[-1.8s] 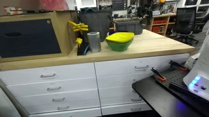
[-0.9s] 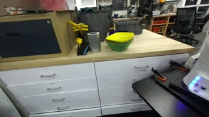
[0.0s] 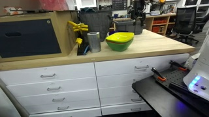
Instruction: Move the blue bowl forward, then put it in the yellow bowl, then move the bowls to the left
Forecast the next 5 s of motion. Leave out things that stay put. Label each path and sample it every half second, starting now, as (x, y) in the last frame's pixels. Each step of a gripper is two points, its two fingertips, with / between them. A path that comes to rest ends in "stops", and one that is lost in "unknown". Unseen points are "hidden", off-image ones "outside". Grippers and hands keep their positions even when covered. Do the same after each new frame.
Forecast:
gripper: (141, 27)/(135, 26) (136, 28)/(130, 29) (132, 29)/(126, 30) (128, 31)/(122, 32) (128, 30)/(121, 31) (131, 29)/(124, 31) (129, 32)/(124, 34) (126, 34)/(124, 34) (125, 33)/(124, 33) (125, 31)/(124, 31) (129, 31)/(128, 31)

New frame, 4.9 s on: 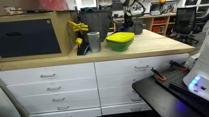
blue bowl: (121, 33) (131, 33) (134, 34) (135, 36) (136, 37) (136, 37) (136, 37) (136, 37) (136, 37) (135, 36) (133, 35)
gripper: (128, 31)/(127, 31) (138, 30)/(137, 30) (144, 31)/(142, 31) (143, 29)/(137, 31) (147, 26)/(139, 29) (155, 27)/(146, 29) (154, 30)/(145, 31) (154, 30)/(144, 31) (151, 33)/(144, 34) (147, 35)/(146, 35) (145, 33)/(144, 33)

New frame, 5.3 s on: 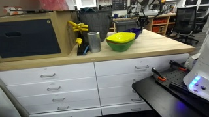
blue bowl: (131, 34) (125, 29) (121, 23) (117, 17) (115, 15) (118, 23) (122, 31) (123, 36) (121, 37) stops
gripper: (141, 31)/(141, 31) (136, 25)/(136, 25) (132, 19)/(132, 19) (129, 13)/(129, 13) (128, 11)/(128, 10) (130, 17)/(130, 17) (136, 26)/(136, 26) (135, 31)/(135, 31) (133, 33)/(132, 33) (132, 34)/(132, 34) (133, 36)/(130, 36)

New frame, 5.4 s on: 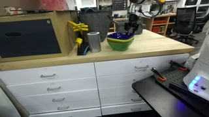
blue bowl: (121, 38) (121, 38) (121, 38) (121, 38) (120, 38) (119, 38) (119, 38) (116, 37) (113, 37) stops
stack of yellow, orange and green bowls: (121, 42) (121, 42) (121, 42) (121, 42) (120, 42) (119, 42) (119, 42) (116, 42) (113, 41) stops
gripper: (133, 36)/(127, 35) (128, 27)/(121, 27) (132, 20)/(125, 21) (141, 25)/(138, 26) (140, 31)/(140, 31) (139, 39)/(139, 39) (134, 41)/(134, 41) (130, 41)/(130, 41) (127, 38)/(127, 38) (129, 33)/(129, 33) (131, 28)/(131, 28)

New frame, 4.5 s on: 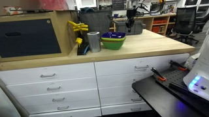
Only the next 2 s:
gripper: (129, 33)/(129, 33) (131, 28)/(131, 28) (132, 24)/(129, 24) (135, 16)/(127, 17) (133, 13)/(125, 14)

